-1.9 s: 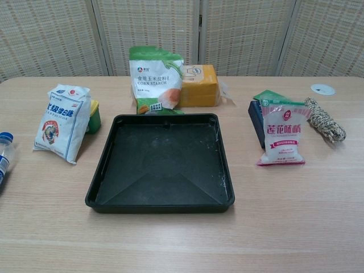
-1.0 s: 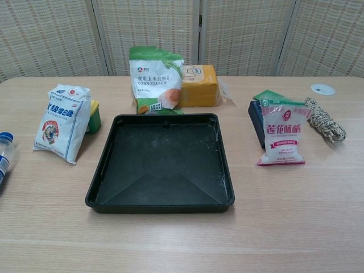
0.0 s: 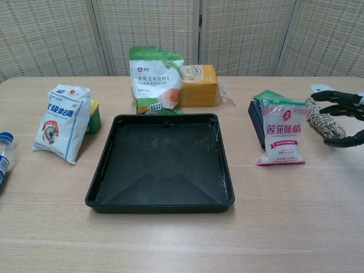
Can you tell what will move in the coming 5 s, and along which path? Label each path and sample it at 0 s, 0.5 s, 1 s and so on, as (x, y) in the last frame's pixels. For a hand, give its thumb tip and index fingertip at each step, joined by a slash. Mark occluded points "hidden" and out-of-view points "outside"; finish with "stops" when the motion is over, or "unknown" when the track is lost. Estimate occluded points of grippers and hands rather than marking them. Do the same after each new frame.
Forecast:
pink and white MSG bag: (283, 133) (281, 134) (274, 141) (275, 149) (275, 145) (270, 132) (266, 133) (254, 139) (250, 143) (260, 137) (262, 135)
right robot hand: (325, 142)/(311, 96) (297, 144)/(286, 102) (285, 148)/(275, 108) (282, 140)/(278, 112) (281, 127)/(282, 108) (276, 115)/(279, 96) (271, 114)/(274, 96) (254, 118)/(242, 105) (254, 121)/(237, 84) (289, 126)/(271, 72) (314, 121)/(302, 71)

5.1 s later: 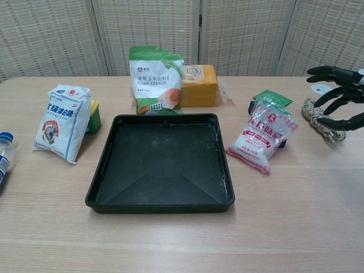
pink and white MSG bag: (262, 135) (262, 135) (258, 136) (246, 144) (241, 150) stops
right robot hand: (318, 120)/(307, 72) (307, 123)/(300, 90) (273, 127)/(262, 96) (259, 137)/(234, 90) (262, 146)/(231, 91) (295, 136)/(266, 80) (308, 144)/(283, 95) (279, 161)/(255, 119) (261, 166)/(240, 128) (254, 168)/(239, 132) (251, 169)/(241, 136)

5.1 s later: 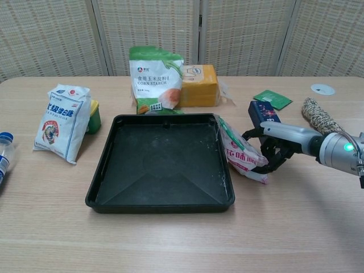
pink and white MSG bag: (241, 151) (254, 138) (247, 96) (215, 90) (204, 98) (204, 105) (206, 110) (206, 112) (206, 117) (218, 119) (228, 123)
right robot hand: (251, 169)/(242, 137) (262, 157)/(257, 122) (260, 114)/(246, 80) (236, 100)/(218, 70) (228, 99)/(211, 72) (228, 104)/(210, 77) (230, 105)/(212, 81) (230, 105)/(213, 81) (229, 111)/(215, 88) (235, 124)/(230, 103) (240, 135)/(241, 116)

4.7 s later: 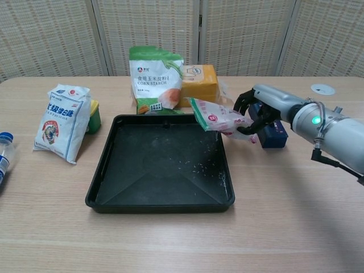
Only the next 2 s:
pink and white MSG bag: (222, 119) (232, 126) (235, 133) (230, 139) (229, 140)
right robot hand: (238, 129)/(235, 110) (242, 139)/(244, 120) (243, 147)/(246, 128) (243, 149)/(242, 125) (247, 147)/(245, 116)

